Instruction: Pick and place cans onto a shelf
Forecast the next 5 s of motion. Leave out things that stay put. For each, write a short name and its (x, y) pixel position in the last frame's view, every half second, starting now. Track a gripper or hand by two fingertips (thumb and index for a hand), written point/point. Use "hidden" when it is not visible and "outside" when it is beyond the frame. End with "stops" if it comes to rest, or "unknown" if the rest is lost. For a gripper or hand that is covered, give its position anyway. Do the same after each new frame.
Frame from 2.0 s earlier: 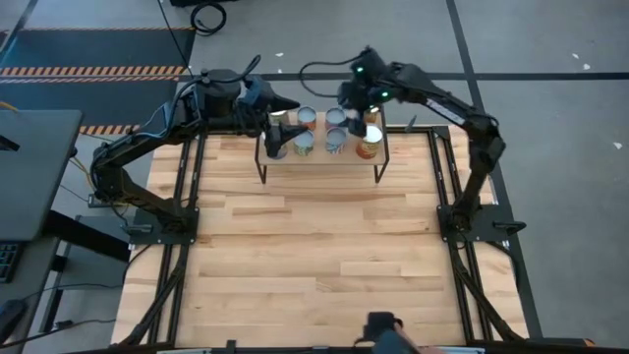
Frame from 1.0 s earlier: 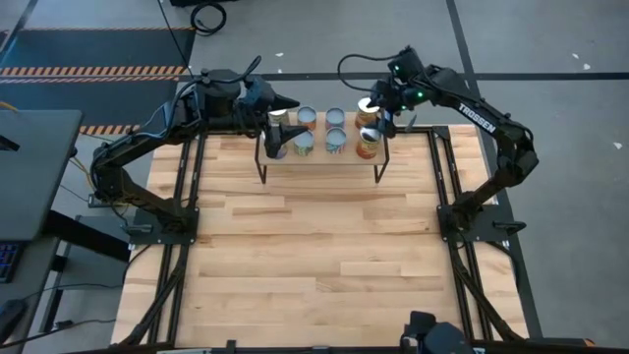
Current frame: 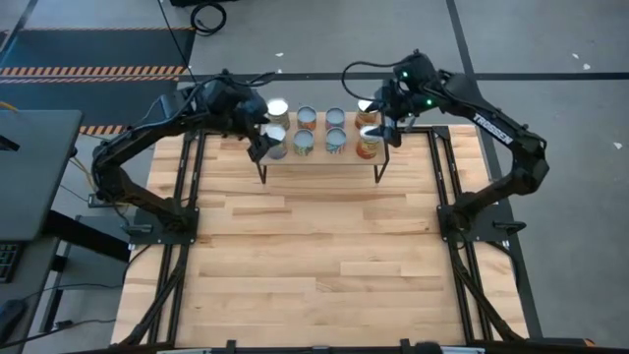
hand on the left: outside outside (275, 344)/(282, 323) (281, 338)/(277, 318) (276, 348)/(282, 319) (280, 349)/(285, 318) (278, 349)/(283, 320) (274, 344)/(277, 315) (267, 334)/(268, 302) (270, 336)/(271, 305) (269, 343)/(269, 314)
robot's left gripper: (271, 124)/(281, 143) (295, 112)/(303, 132) (313, 106)/(315, 126) (303, 114)/(304, 133) (306, 118)/(306, 137) (310, 114)/(311, 134) (309, 116)/(309, 136) (306, 105)/(309, 125) (299, 95)/(306, 115) (303, 96)/(310, 115) (304, 92)/(310, 113)
robot's right gripper: (365, 134)/(365, 112) (353, 152)/(356, 128) (349, 155)/(355, 133) (349, 153)/(355, 131) (349, 153)/(356, 130) (349, 153)/(356, 131) (349, 152)/(356, 131) (347, 151)/(354, 130) (348, 142)/(356, 120) stops

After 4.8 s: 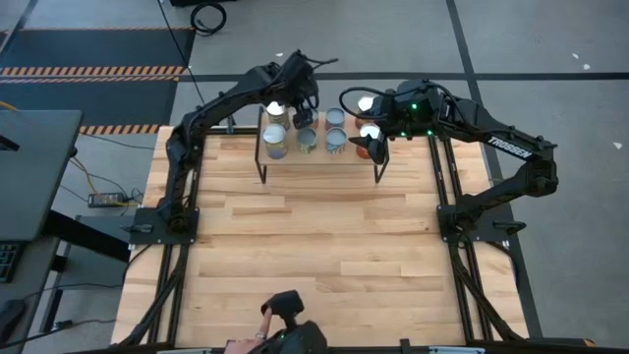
hand on the left: (267, 340)/(268, 308) (271, 348)/(269, 324) (275, 352)/(271, 333) (275, 352)/(272, 332) (275, 352)/(271, 333) (276, 352)/(272, 336) (276, 352)/(273, 337) outside outside outside outside
robot's left gripper: (302, 93)/(309, 112) (303, 109)/(307, 130) (303, 117)/(307, 137) (302, 116)/(305, 137) (300, 113)/(303, 134) (303, 118)/(305, 139) (303, 116)/(306, 137) (299, 112)/(303, 133) (297, 122)/(298, 130) (252, 145)/(252, 145) (239, 150)/(239, 151)
robot's right gripper: (349, 140)/(356, 118) (349, 140)/(356, 118) (348, 149)/(354, 126) (348, 148)/(354, 125) (348, 147)/(355, 124) (348, 147)/(355, 124) (348, 146)/(355, 125) (349, 138)/(356, 118) (357, 133)/(358, 122) (423, 124)/(422, 117) (430, 133)/(428, 125)

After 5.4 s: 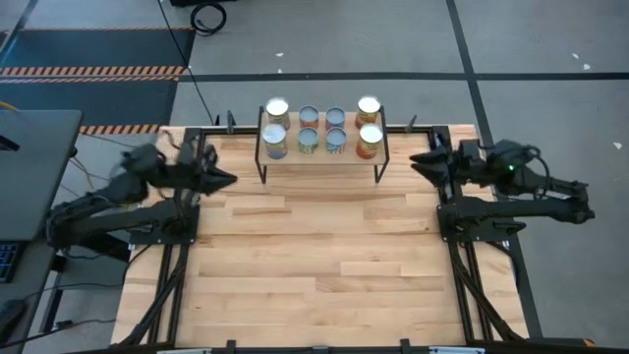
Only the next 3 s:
robot's left gripper: (237, 176)/(237, 177) (244, 188)/(244, 189) (240, 202)/(240, 202) (252, 206)/(252, 207) stops
robot's right gripper: (409, 165)/(408, 157) (417, 174)/(416, 167) (403, 181)/(402, 175) (390, 191)/(391, 185) stops

